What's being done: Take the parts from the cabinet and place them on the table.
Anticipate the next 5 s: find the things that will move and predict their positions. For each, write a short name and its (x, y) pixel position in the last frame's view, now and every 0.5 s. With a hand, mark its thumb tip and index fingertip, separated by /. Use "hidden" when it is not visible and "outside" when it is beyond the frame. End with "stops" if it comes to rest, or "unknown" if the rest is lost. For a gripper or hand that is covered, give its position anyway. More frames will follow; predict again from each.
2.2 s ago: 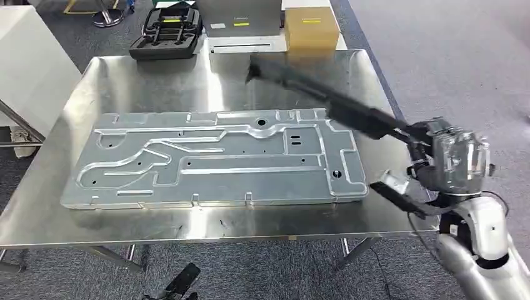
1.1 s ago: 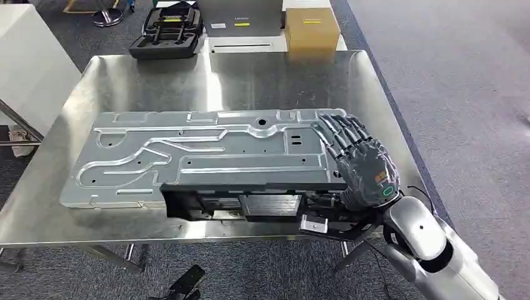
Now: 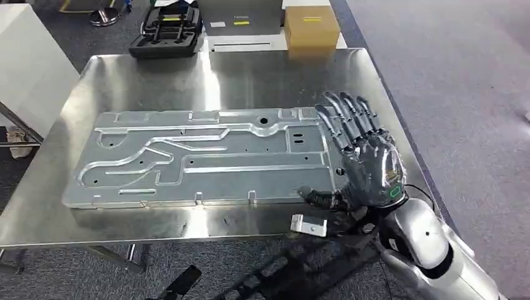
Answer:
black plastic bracket: (290, 273) (286, 297) (275, 296) (273, 295) (278, 288) (282, 280) (285, 271) (283, 256) (281, 241) (282, 218) (282, 206)
right robot hand: (300, 192)/(317, 107) (348, 167)/(379, 87) (441, 126)/(485, 69) (480, 129)/(529, 75) (458, 145)/(510, 63) (435, 160)/(490, 52) (415, 175)/(471, 52) (406, 188)/(453, 96) (397, 200)/(435, 140) (360, 253)/(385, 235) (335, 288)/(352, 294)

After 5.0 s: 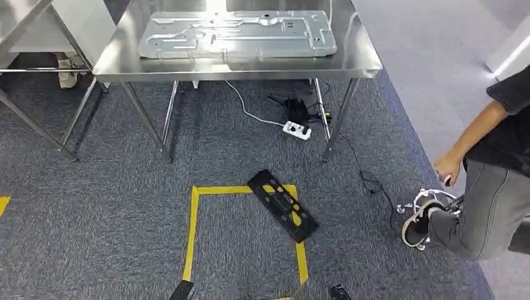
black plastic bracket: (282, 206) (284, 199) (306, 201) (327, 212) (348, 222) (369, 236) (392, 257) (413, 278) (430, 290) (448, 298) hidden
human hand: (450, 184)/(441, 180) (462, 183)/(450, 180) (499, 211)/(486, 207) outside outside outside outside outside outside outside outside

